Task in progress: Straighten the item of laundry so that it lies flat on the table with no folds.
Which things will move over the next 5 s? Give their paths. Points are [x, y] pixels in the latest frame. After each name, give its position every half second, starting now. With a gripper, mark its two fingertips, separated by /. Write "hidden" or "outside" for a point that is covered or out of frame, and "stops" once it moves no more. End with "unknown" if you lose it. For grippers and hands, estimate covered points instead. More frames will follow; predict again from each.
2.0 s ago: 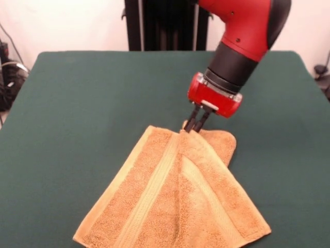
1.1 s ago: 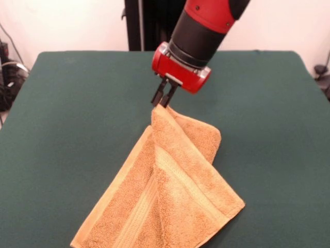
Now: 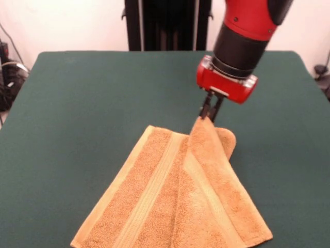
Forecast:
orange towel: [176, 196] [182, 197] [191, 197] [202, 195] stops
gripper: [206, 119]/[206, 119] [233, 124]/[233, 124] [270, 134]/[270, 134] [297, 146]/[297, 146] [303, 159]/[283, 149] [299, 159]/[279, 148] [286, 114]/[264, 101] [213, 22]/[191, 8] [80, 8]/outside [49, 27]/[34, 10] [73, 54]/[55, 38]

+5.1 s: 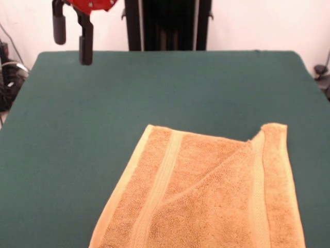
orange towel: [204, 196] [204, 196] [204, 196] [204, 196] [204, 196] [204, 196] [204, 196] [204, 196] [204, 196] [201, 195] [194, 193]
gripper: [85, 67]/[66, 52] [81, 93]/[61, 78] [115, 133]/[96, 120] [147, 147]/[128, 135] [167, 159]/[148, 148] [175, 162]/[160, 152] [180, 157]/[180, 157] [184, 163]/[184, 163] [175, 167]/[175, 167] [170, 167]/[170, 167] [143, 154]/[143, 154]

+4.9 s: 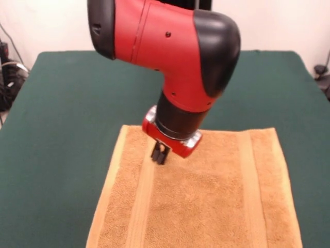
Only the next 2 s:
orange towel: [196, 193] [187, 190] stops
gripper: [155, 161]/[155, 161] [130, 142]/[130, 142] [128, 139]/[128, 139] [116, 126]/[116, 126] [92, 111]/[92, 111]

